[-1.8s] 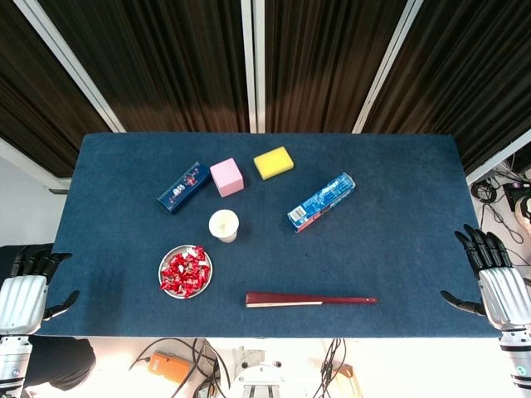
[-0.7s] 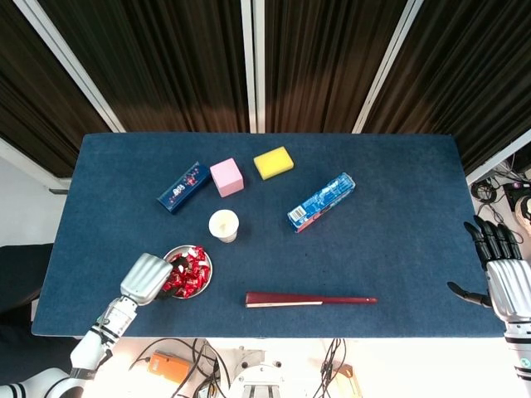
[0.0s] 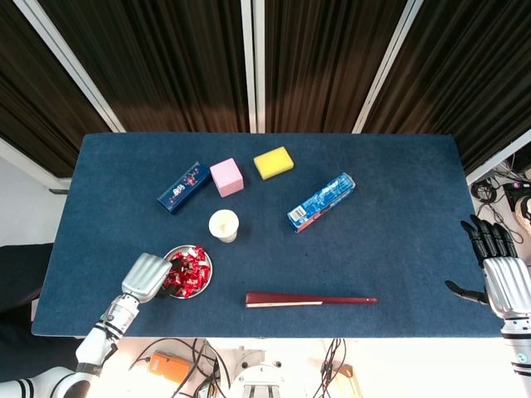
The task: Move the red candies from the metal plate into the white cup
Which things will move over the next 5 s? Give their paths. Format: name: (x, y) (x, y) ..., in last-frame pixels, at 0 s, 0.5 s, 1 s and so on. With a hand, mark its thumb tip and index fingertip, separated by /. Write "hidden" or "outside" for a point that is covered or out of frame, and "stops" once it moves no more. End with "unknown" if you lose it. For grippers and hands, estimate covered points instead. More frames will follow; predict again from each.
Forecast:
red wrapped candy: (177, 280) (176, 277) (194, 240) (212, 225) (223, 227) (226, 231) stops
red wrapped candy: (177, 260) (177, 260) (177, 260) (177, 260) (177, 260) (177, 260) (177, 260) (177, 260) (177, 262) (187, 249) (208, 230)
left robot hand: (173, 289)/(180, 267) (178, 285)/(181, 266) (193, 247)/(197, 232) (210, 232)/(214, 219) (204, 232)/(209, 211) (175, 261)/(183, 234) (168, 276)/(174, 252) (173, 273)/(178, 253) (174, 271)/(177, 256) (185, 255)/(188, 243) (205, 236)/(209, 224)
right robot hand: (446, 282)/(461, 221) (448, 282)/(465, 221) (453, 281)/(473, 221) (456, 281)/(477, 220) (456, 278)/(477, 218) (452, 276)/(472, 216) (451, 277)/(471, 217) (453, 278)/(473, 218) (453, 278)/(473, 218) (454, 279)/(475, 218) (458, 280)/(481, 220)

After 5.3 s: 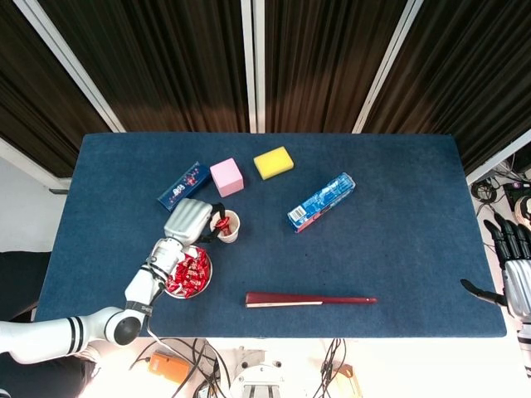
red wrapped candy: (191, 274) (191, 274) (191, 274) (191, 274) (191, 274) (188, 273) (203, 239) (224, 227) stops
left robot hand: (219, 230)/(223, 217) (197, 237)/(202, 205) (179, 277)/(185, 254) (190, 281)/(196, 265) (192, 280)/(195, 267) (191, 276)/(192, 269) (207, 243)/(207, 233) (224, 229)/(226, 216) (212, 231)/(216, 209) (199, 263)/(204, 239) (198, 288)/(205, 268)
right robot hand: (461, 280)/(485, 221) (460, 278)/(483, 217) (452, 278)/(473, 217) (453, 278)/(473, 217) (453, 278)/(474, 218) (453, 278)/(474, 218) (455, 279)/(477, 218) (458, 279)/(481, 219) (457, 277)/(480, 217) (453, 276)/(474, 216) (450, 276)/(470, 215)

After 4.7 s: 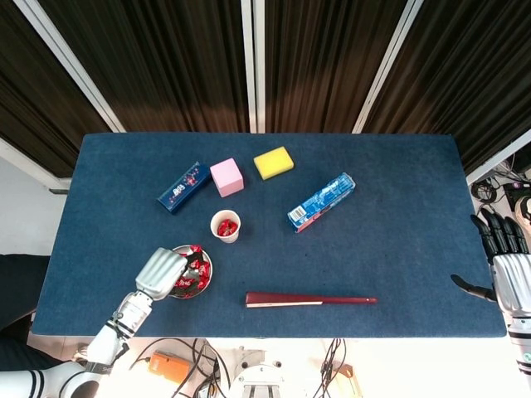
red wrapped candy: (200, 281) (200, 283) (199, 282) (196, 279) (204, 256) (213, 235) (224, 223) (227, 227) stops
left robot hand: (197, 283)/(202, 260) (199, 291)/(207, 273) (198, 290)/(202, 273) (200, 285)/(197, 273) (207, 261)/(205, 250) (216, 239)/(214, 229) (227, 226)/(225, 214) (217, 229)/(219, 205) (196, 262)/(197, 244) (199, 274)/(200, 255) (197, 275)/(196, 255)

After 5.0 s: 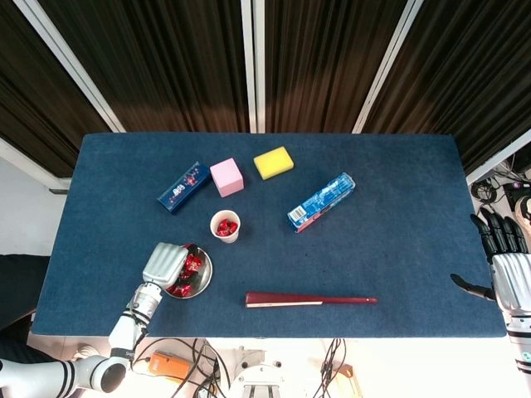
red wrapped candy: (192, 265) (188, 268) (187, 263) (205, 239) (224, 221) (228, 224) stops
left robot hand: (197, 275)/(197, 255) (193, 274)/(194, 260) (194, 267)/(193, 257) (213, 242)/(209, 234) (230, 223)/(227, 215) (230, 221)/(228, 210) (203, 235)/(205, 219) (186, 255)/(192, 241) (187, 259)/(194, 244) stops

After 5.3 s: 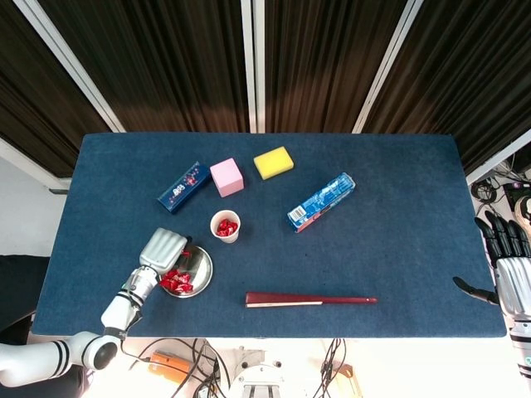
red wrapped candy: (184, 253) (202, 235) (228, 219) (228, 224) stops
red wrapped candy: hidden hidden hidden (162, 251) (163, 251) (164, 251) (164, 250) (163, 250) (164, 250) (175, 243) (203, 224)
left robot hand: (183, 259)/(187, 247) (204, 241)/(205, 231) (232, 226)/(234, 216) (224, 227)/(229, 211) (193, 231)/(198, 212) (158, 247)/(164, 230) (161, 258)/(170, 238) (160, 260)/(168, 240) (158, 259)/(165, 242) (170, 249)/(175, 236) (198, 229)/(202, 218)

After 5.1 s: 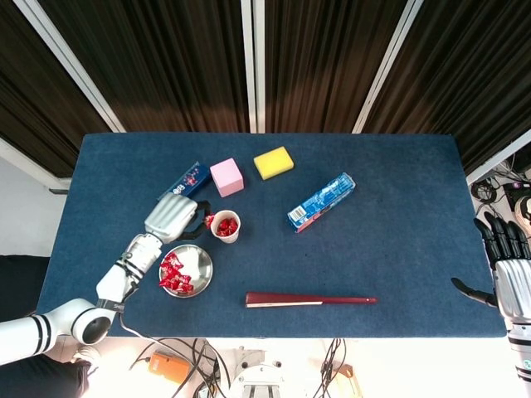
red wrapped candy: (209, 221) (225, 223) stops
red wrapped candy: (170, 284) (170, 284) (170, 284) (170, 284) (170, 284) (170, 284) (171, 284) (174, 281) (184, 259) (215, 234) (225, 225)
left robot hand: (204, 226)/(207, 214) (219, 227)/(225, 214) (199, 227)/(205, 208) (167, 258)/(175, 239) (163, 289)/(175, 268) (166, 292)/(176, 274) (169, 291)/(176, 276) (174, 286)/(179, 274) (186, 264)/(190, 252) (214, 239)/(218, 228) (225, 230)/(228, 219)

